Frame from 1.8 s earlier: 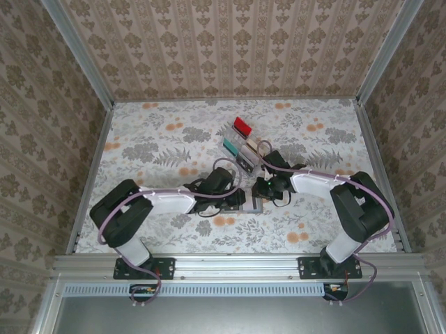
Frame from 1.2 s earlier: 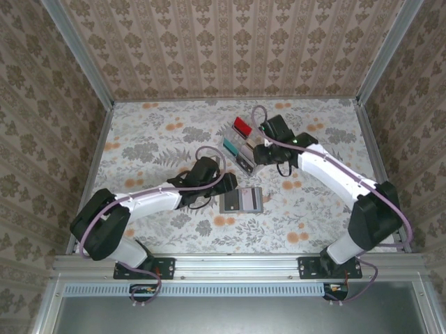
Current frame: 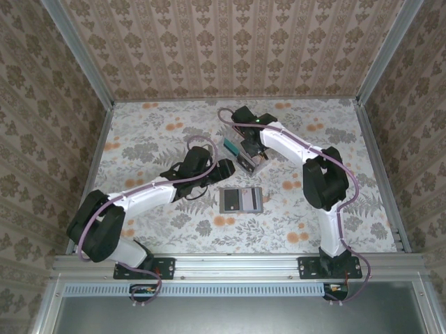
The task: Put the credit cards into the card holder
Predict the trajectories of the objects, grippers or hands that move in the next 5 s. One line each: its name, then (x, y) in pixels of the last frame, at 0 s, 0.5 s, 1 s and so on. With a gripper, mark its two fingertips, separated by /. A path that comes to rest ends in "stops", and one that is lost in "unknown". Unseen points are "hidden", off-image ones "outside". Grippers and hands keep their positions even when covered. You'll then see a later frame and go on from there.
orange credit card: (256, 148) (259, 148) (260, 146) (261, 146) (260, 144) (257, 147) (242, 154) (234, 156) (235, 154) (241, 157) (258, 183)
robot's left gripper: (217, 174)/(232, 168) (217, 174)/(231, 168) (217, 174)/(231, 168) (217, 175)/(232, 168) (217, 175)/(232, 168) (215, 171)/(229, 163) (217, 159)/(227, 149) (226, 155)/(230, 149) (228, 148)/(228, 148) (228, 158)/(231, 151) (213, 190)/(226, 184)
robot's right gripper: (256, 150)/(264, 145) (259, 146)/(265, 142) (261, 144)/(263, 143) (262, 142)/(263, 141) (261, 142)/(261, 142) (259, 139)/(260, 139) (241, 156)/(241, 156) (238, 155)/(238, 155) (238, 154)/(240, 156) (239, 154)/(239, 154) (266, 190)/(266, 190)

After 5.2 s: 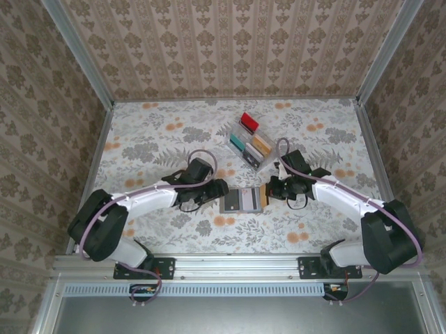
orange credit card: (266, 195) (262, 196) (259, 193) (252, 189) (248, 190) (254, 190) (251, 193) (246, 196) (242, 197) stops
robot's right gripper: (266, 193)/(267, 193) (265, 193)/(265, 194) (260, 192)/(260, 192) (254, 187)/(254, 187) (250, 188)/(251, 188) (251, 189)/(252, 189) (262, 180)/(262, 180) (248, 194)/(248, 194) (245, 195)/(245, 195) stops

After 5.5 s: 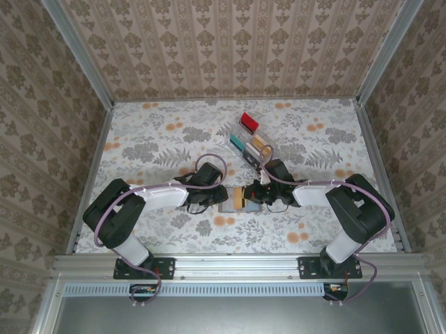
orange credit card: (240, 198) (239, 199) (235, 200) (233, 200) (230, 200) stops
robot's left gripper: (218, 198)/(224, 196) (218, 198)/(224, 197) (218, 198)/(224, 197) (218, 198)/(224, 197) (218, 198)/(225, 196) (215, 197)/(224, 194) (211, 189)/(222, 185) (206, 190)/(218, 186) stops
robot's right gripper: (243, 197)/(243, 197) (240, 198)/(240, 198) (236, 198)/(240, 200) (239, 199)/(240, 199) (235, 199)/(237, 200) (244, 172)/(250, 173) (250, 158)/(256, 156) stops

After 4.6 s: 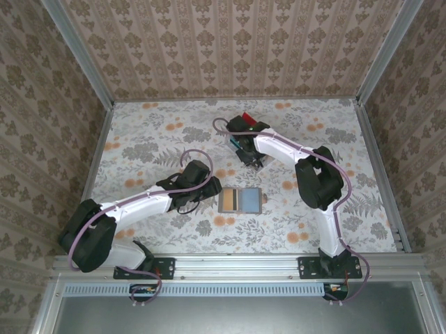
robot's left gripper: (205, 191)/(217, 186) (205, 191)/(217, 186) (205, 191)/(217, 186) (205, 191)/(217, 186) (205, 191)/(217, 186) (205, 191)/(217, 186) (205, 191)/(217, 186) (206, 191)/(217, 187) (206, 191)/(217, 187) (205, 191)/(217, 186) (208, 179)/(220, 171)
robot's right gripper: (250, 159)/(258, 155) (252, 159)/(259, 154) (255, 156)/(258, 153) (255, 154)/(258, 151) (256, 153)/(258, 151) (257, 153)/(259, 152) (258, 153)/(260, 151) (258, 151)/(260, 149) (257, 152)/(257, 152) stops

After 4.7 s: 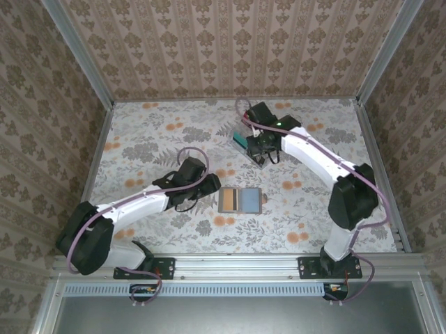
black credit card: (254, 154) (247, 159) (241, 164) (238, 167) (237, 167) (236, 174) (237, 186) (237, 196) (239, 197) (240, 202) (240, 201)
robot's left gripper: (204, 189)/(216, 184) (213, 173)/(223, 165) (224, 169)/(231, 161) (228, 165)/(232, 160) (230, 163)/(231, 161) (227, 169)/(227, 169) (229, 187)/(229, 187) (233, 189)/(233, 189) (236, 192)/(236, 192) (235, 196)/(235, 196) (232, 195)/(232, 195)
robot's right gripper: (258, 148)/(258, 148) (252, 158)/(252, 158) (245, 163)/(245, 163) (243, 165)/(243, 165) (242, 165)/(242, 166) (245, 176)/(248, 178) (251, 193)/(254, 194) (258, 199)/(261, 199) stops

